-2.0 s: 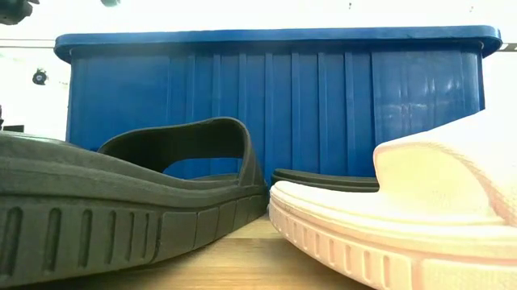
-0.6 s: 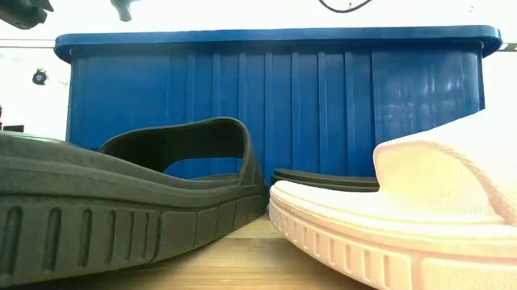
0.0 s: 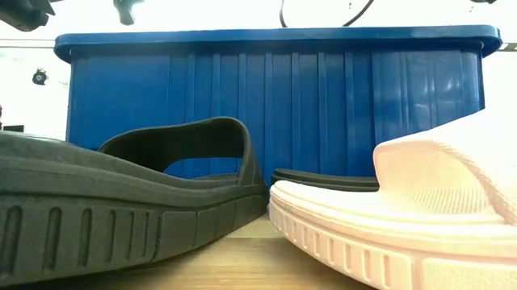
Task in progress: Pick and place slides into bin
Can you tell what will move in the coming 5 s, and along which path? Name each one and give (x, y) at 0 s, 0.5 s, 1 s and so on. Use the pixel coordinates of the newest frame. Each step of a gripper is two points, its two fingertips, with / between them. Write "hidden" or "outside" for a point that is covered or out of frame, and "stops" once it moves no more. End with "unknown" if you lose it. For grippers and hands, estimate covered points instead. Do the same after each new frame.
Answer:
right gripper: outside (463, 79)/(515, 81) (453, 112)/(499, 114) (444, 139)/(485, 141) outside outside outside outside outside outside outside

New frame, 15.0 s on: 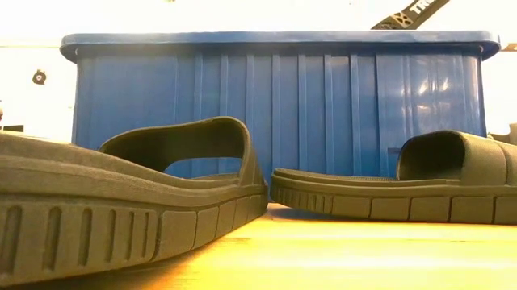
left gripper: outside outside outside outside outside (235, 9)/(234, 12) (233, 3)/(232, 4) (231, 0)/(230, 2) stops
right gripper: outside (317, 58)/(326, 69) (331, 16)/(338, 28) outside outside outside outside outside outside outside outside

